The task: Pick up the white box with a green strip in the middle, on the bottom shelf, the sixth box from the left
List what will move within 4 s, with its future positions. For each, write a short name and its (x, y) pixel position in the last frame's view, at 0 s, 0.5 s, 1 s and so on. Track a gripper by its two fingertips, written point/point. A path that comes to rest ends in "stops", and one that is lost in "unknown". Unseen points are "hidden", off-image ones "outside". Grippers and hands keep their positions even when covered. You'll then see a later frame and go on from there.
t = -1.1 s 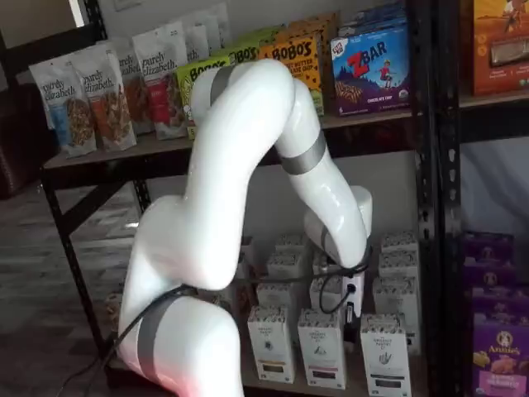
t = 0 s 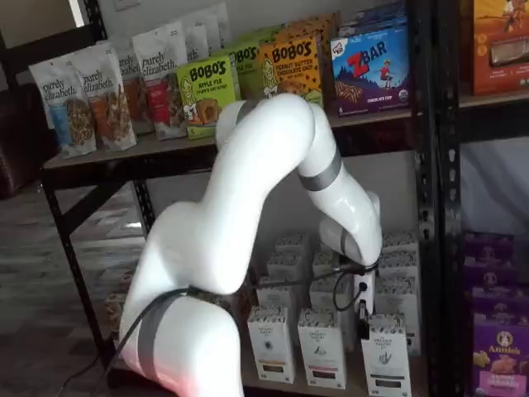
white box with green strip: (386, 357) (386, 357) (386, 357) (386, 357) (386, 357) (384, 360) (378, 368) (367, 377) (351, 381)
gripper: (363, 330)/(364, 302) (367, 331)/(368, 304) (370, 337)/(371, 310) (372, 339)/(373, 314) (373, 339)/(374, 315) (373, 337)/(373, 318) (368, 346)/(369, 326) (359, 356)/(360, 337) (341, 359)/(342, 339)

